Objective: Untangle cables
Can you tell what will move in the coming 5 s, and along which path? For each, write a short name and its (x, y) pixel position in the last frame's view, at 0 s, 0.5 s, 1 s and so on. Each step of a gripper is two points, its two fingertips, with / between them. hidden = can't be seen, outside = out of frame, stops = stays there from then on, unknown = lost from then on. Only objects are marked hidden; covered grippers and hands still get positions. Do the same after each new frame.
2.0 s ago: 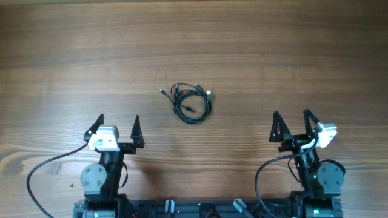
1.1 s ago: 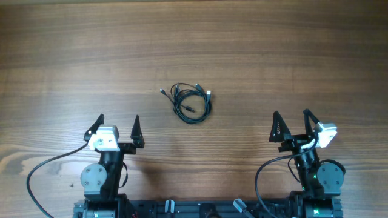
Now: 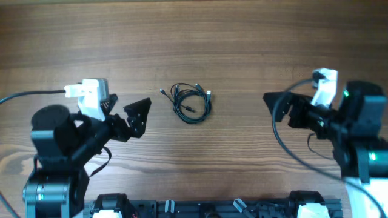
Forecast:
thin black cable: (189, 103) (189, 103) (189, 103) (189, 103) (192, 104) (189, 76) (189, 68) (186, 74) (178, 91) (171, 106) (167, 106)
thin black cable: (190, 102) (190, 102) (190, 102) (190, 102) (193, 103) (190, 74) (189, 66) (187, 73) (180, 91) (174, 106) (170, 107)
thick black cable: (193, 105) (193, 105) (193, 105) (193, 105) (195, 106) (192, 77) (193, 69) (190, 74) (183, 92) (177, 107) (175, 107)
robot's left gripper: (118, 96)/(148, 100) (130, 97)/(155, 92) (129, 100)/(145, 96) (133, 101)/(141, 99) (134, 102)/(140, 100) (148, 103)/(148, 103) (164, 79)/(170, 81) (185, 84)/(195, 86) (155, 91)/(171, 89) (127, 82)/(136, 79) (77, 107)/(88, 97)
robot's right gripper: (265, 96)/(290, 99) (205, 110)/(231, 106) (191, 105)/(209, 107) (202, 98)/(216, 97) (210, 104)/(212, 103) (205, 59)/(206, 59) (204, 61)/(205, 61) (192, 68)/(192, 68) (248, 63)/(264, 65) (202, 92)/(227, 85) (182, 132)/(192, 118)

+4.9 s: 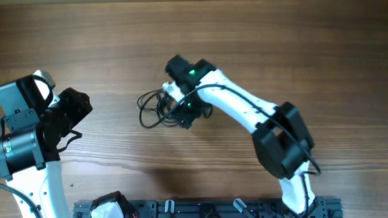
thin black cable: (167, 107) (167, 102) (167, 99) (184, 94) (190, 81) (191, 85) (188, 81) (188, 81) (134, 126) (130, 130) (129, 132)
thin black cable: (170, 108) (169, 103) (169, 101) (187, 96) (198, 86) (195, 89) (189, 82) (202, 74) (179, 109) (165, 123) (159, 128)
thick black cable: (176, 108) (173, 104) (173, 102) (188, 94) (192, 75) (192, 77) (191, 75) (195, 75) (152, 120) (154, 129) (153, 133)
robot's left gripper: (77, 106)/(87, 97) (80, 107)/(90, 98) (79, 107)/(91, 97) (81, 107)/(94, 97) (110, 86)/(117, 82) (179, 76)/(189, 77) (181, 75)/(181, 75) (140, 90)/(140, 90) (148, 89)/(151, 89) (83, 82)/(85, 80) (57, 112)/(66, 100)
robot's right gripper: (183, 125)/(196, 111) (164, 119)/(173, 107) (168, 116)/(178, 103) (180, 93)/(180, 93) (192, 73)/(193, 73) (194, 76)/(194, 76) (193, 70)/(194, 69) (289, 47)/(289, 47) (274, 42)/(289, 43) (186, 87)/(205, 73) (142, 149)/(155, 125)

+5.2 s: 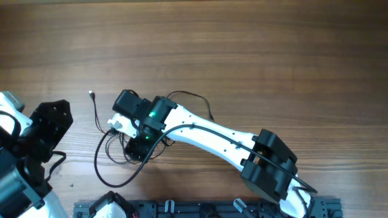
thin black cable: (129, 132) (129, 132) (129, 132) (154, 93) (196, 41) (205, 56) (214, 71) (248, 76) (245, 86) (195, 97) (193, 98)
thin black cable: (159, 128) (159, 128) (159, 128) (176, 94) (204, 48) (209, 60) (215, 72) (249, 77) (242, 83) (163, 101) (159, 104)
thick black cable: (152, 133) (152, 133) (152, 133) (169, 94) (199, 41) (209, 58) (219, 75) (259, 78) (263, 85) (212, 121) (210, 119)
robot's left gripper: (58, 114)/(67, 103) (59, 115)/(68, 103) (60, 116)/(68, 104) (60, 116)/(69, 105) (103, 82)/(118, 81) (165, 80)/(178, 91) (180, 78)/(191, 84) (169, 93)/(184, 98) (106, 99)/(121, 92) (136, 81)/(152, 88) (111, 117)/(136, 103)
robot's right gripper: (134, 157)/(143, 137) (137, 145)/(149, 127) (132, 142)/(141, 131) (157, 126)/(157, 126) (196, 43)/(196, 42) (193, 49)/(194, 49) (190, 52)/(190, 52) outside (319, 20)/(330, 21) (217, 91)/(247, 77) (185, 129)/(205, 108)

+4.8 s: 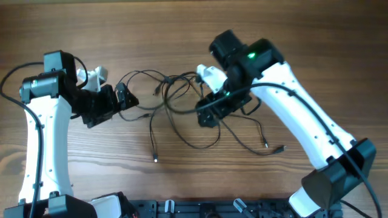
thin black cable: (193, 98) (193, 98) (193, 98) (193, 98) (194, 79) (207, 33) hidden hidden hidden hidden (382, 165)
thin black cable: (159, 104) (159, 104) (159, 104) (159, 104) (163, 103) (176, 103) (203, 102) (213, 102) stops
thick black cable: (210, 119) (210, 119) (210, 119) (210, 119) (210, 119) (214, 118) (234, 116) (242, 115) stops
robot's left gripper: (113, 115)/(138, 103) (109, 118)/(134, 103) (109, 120)/(135, 105) (109, 120)/(135, 105) (109, 120)/(135, 106) (165, 98)/(192, 102) (172, 100)/(200, 107) (169, 108)/(196, 114) (168, 109)/(196, 116) (156, 104)/(185, 103) (131, 105)/(160, 100)
robot's right gripper: (201, 125)/(224, 108) (174, 110)/(196, 95) (190, 104)/(209, 96) (201, 107)/(208, 106) (203, 91)/(204, 91) (264, 16)/(264, 16) outside outside outside (297, 46)/(324, 55) (218, 101)/(240, 87)

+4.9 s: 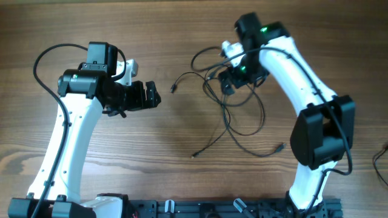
thin black cable: (213, 102) (213, 102) (232, 82) (256, 58) (236, 75) (219, 100) (217, 101) (221, 87) (297, 33) (343, 28) hidden
thick black cable: (242, 115) (242, 115) (254, 101) (268, 84) (268, 84) (268, 84) (268, 84) (267, 83) (250, 75) (248, 78) (247, 80)
robot's left gripper: (131, 106)/(160, 100) (131, 105)/(160, 100) (131, 105)/(160, 100) (137, 103)/(164, 98) (159, 97)/(186, 100) (159, 97)/(187, 101) stops
robot's right gripper: (224, 92)/(247, 80) (216, 129)/(237, 126) (224, 34)/(224, 34) outside outside (250, 47)/(285, 55) (242, 95)/(262, 76) (247, 82)/(247, 81) outside outside outside

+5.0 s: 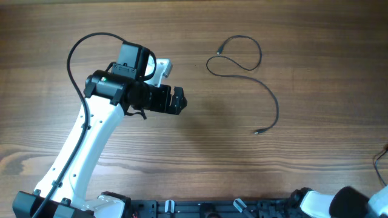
thick black cable: (247, 80) (247, 80) (247, 80) (247, 80) (249, 79) hidden (375, 110) stops
robot's left gripper: (158, 99)/(186, 104) (157, 103)/(185, 107) (145, 94)/(174, 87) (117, 100)/(145, 89) (117, 99)/(145, 89) (117, 99)/(145, 89) (119, 102)/(146, 91) (119, 102)/(146, 91) (107, 93)/(136, 81) (58, 134)/(99, 124) (60, 142)/(101, 131)
robot's right gripper: outside outside (310, 43)/(333, 57) (230, 80)/(241, 54) (221, 73)/(221, 73) outside outside outside (307, 38)/(311, 58) (314, 127)/(365, 118) (343, 202)/outside

